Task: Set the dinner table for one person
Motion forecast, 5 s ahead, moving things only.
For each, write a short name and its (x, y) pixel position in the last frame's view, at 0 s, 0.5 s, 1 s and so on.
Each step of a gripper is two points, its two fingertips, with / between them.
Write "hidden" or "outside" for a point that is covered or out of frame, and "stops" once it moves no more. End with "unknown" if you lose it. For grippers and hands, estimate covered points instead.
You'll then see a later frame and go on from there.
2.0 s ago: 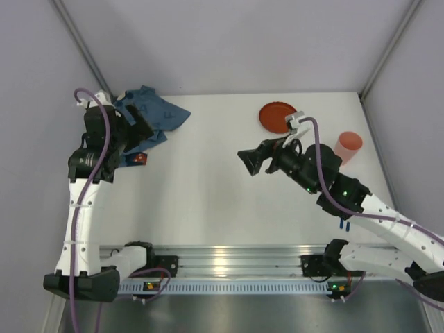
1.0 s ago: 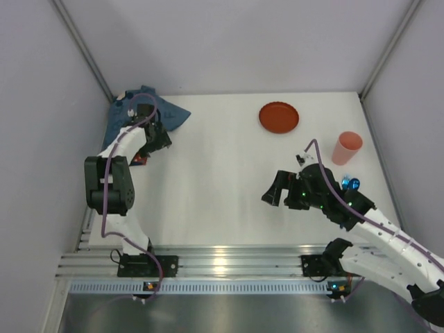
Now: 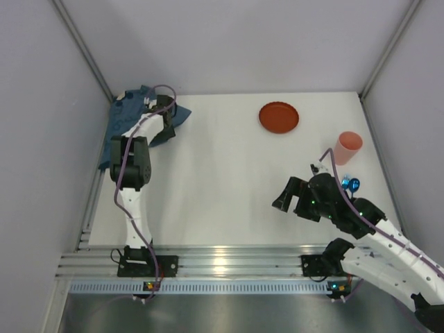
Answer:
blue lettered placemat: (137, 125) (137, 125) (137, 125) (194, 157) (209, 165) (210, 165) (210, 165) (214, 165) (225, 169) (227, 179) (227, 179)
red plate: (279, 117) (279, 117) (279, 117) (279, 117) (283, 117) (283, 117) (283, 117) (287, 116) (299, 113) stops
robot's left gripper: (154, 143)/(166, 139) (154, 142)/(158, 140) (162, 144)/(162, 144) (233, 174)/(251, 177) (195, 180)/(221, 175) (157, 222)/(180, 211) (164, 221)/(184, 211) (178, 210)/(178, 210) (162, 200)/(162, 200) (148, 216)/(169, 200) (144, 184)/(167, 171)
robot's right gripper: (274, 203)/(294, 210) (277, 206)/(298, 213) (282, 210)/(304, 216) (283, 203)/(307, 206) (273, 202)/(296, 205) (259, 204)/(281, 208) (254, 197)/(274, 203) (257, 193)/(258, 193) (291, 191)/(291, 191) (288, 202)/(305, 208) (282, 135)/(302, 144)

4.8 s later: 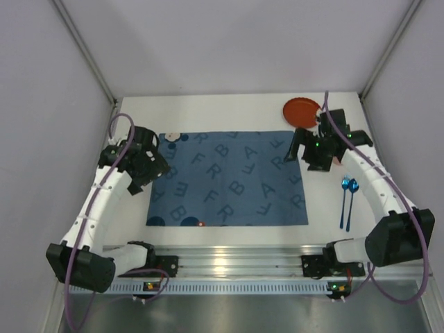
red plate: (302, 112) (302, 112) (302, 112) (302, 112) (296, 107) (276, 122) (268, 141) (266, 153) stops
pink cup: (347, 148) (347, 148) (347, 148) (347, 148) (347, 148) (347, 148) (347, 148) (347, 148) (347, 147) (345, 138) (289, 115)
robot's left gripper: (143, 189)/(165, 174) (159, 168)/(181, 159) (169, 164)/(190, 155) (172, 157)/(193, 148) (173, 155)/(193, 146) (172, 159)/(192, 151) (168, 164)/(190, 158) (167, 165)/(189, 159) (170, 167)/(192, 161) (170, 168)/(192, 162) (164, 161)/(186, 155)
robot's right gripper: (285, 160)/(307, 168) (290, 120)/(307, 131) (307, 116)/(322, 128) (309, 117)/(318, 124) (312, 117)/(312, 117) (302, 117)/(302, 117) (284, 159)/(284, 159) (293, 130)/(313, 140) (357, 143)/(375, 161) (353, 155)/(360, 162) (314, 105)/(315, 106)

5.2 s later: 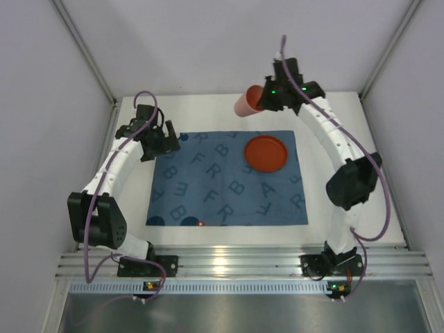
red plate: (266, 153) (266, 153) (266, 153) (253, 166) (248, 169) (248, 169) (248, 169) (249, 171) (254, 174) (226, 180) (207, 197)
pink cup: (250, 101) (232, 138) (276, 131) (246, 156) (202, 174) (254, 142) (285, 135) stops
robot's left gripper: (155, 158)/(178, 150) (151, 164)/(174, 156) (160, 166)/(182, 158) (161, 165)/(182, 157) (161, 166)/(183, 158) (168, 167)/(188, 160) (205, 157)/(224, 154) (218, 169)/(233, 169) (235, 172)/(235, 172) (203, 177)/(203, 177) (178, 203)/(196, 200)
robot's right gripper: (258, 106)/(260, 107) (240, 140)/(241, 140) (285, 135)/(286, 136) (259, 160)/(260, 160) (207, 173)/(208, 172) (279, 135)/(281, 135) (293, 138)/(294, 138) (285, 138)/(302, 140) (291, 122)/(311, 126) (326, 153)/(348, 166) (342, 186)/(353, 196)

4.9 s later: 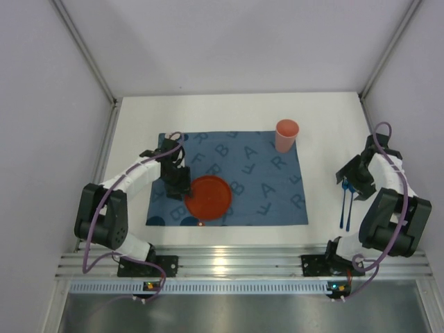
red plate: (207, 197) (207, 197) (207, 197) (207, 197) (207, 197) (207, 197) (213, 192) (221, 187) stops
blue fork: (344, 199) (344, 199) (339, 191) (291, 155) (269, 174) (265, 181) (260, 171) (252, 158) (215, 154) (188, 171) (175, 183)
robot's left gripper: (183, 199)/(192, 197) (176, 201)/(196, 197) (175, 196)/(194, 192) (177, 184)/(196, 180) (176, 186)/(195, 181) (181, 193)/(196, 189) (190, 192)/(195, 191) (203, 185)/(210, 182) (167, 168)/(187, 158) (137, 181)/(157, 168) (135, 186)/(156, 173)
robot's right gripper: (340, 184)/(354, 198) (341, 196)/(348, 201) (343, 190)/(343, 190) (301, 137)/(301, 137) (264, 167)/(264, 167) (266, 177)/(266, 177) (259, 164)/(259, 164) (253, 151)/(253, 151) (216, 148)/(216, 148) (185, 170)/(185, 170) (174, 182)/(174, 182)

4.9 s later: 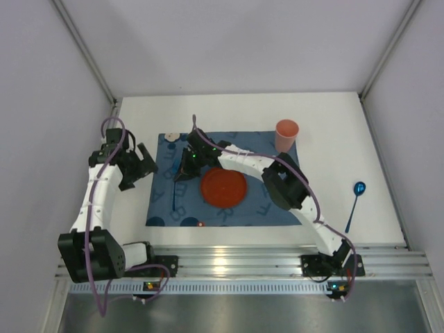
blue spoon: (354, 202) (354, 202) (354, 202) (354, 202) (354, 202) (354, 202) (359, 154) (283, 165) (264, 179) stops
robot's left gripper: (135, 185)/(156, 172) (133, 191)/(154, 178) (136, 196)/(156, 184) (143, 197)/(164, 186) (152, 195)/(174, 187) (153, 195)/(174, 187) (153, 196)/(175, 188) (155, 195)/(176, 188) (153, 193)/(175, 186) (152, 194)/(174, 186) (149, 190)/(172, 181)
robot's right gripper: (175, 181)/(175, 181) (165, 178)/(176, 181) (276, 125)/(293, 132) (335, 184)/(354, 200) (351, 198)/(365, 211) (353, 206)/(353, 206) (364, 154)/(364, 154) (271, 166)/(271, 166) (263, 186)/(263, 186) (257, 182)/(269, 181) (264, 141)/(289, 141)

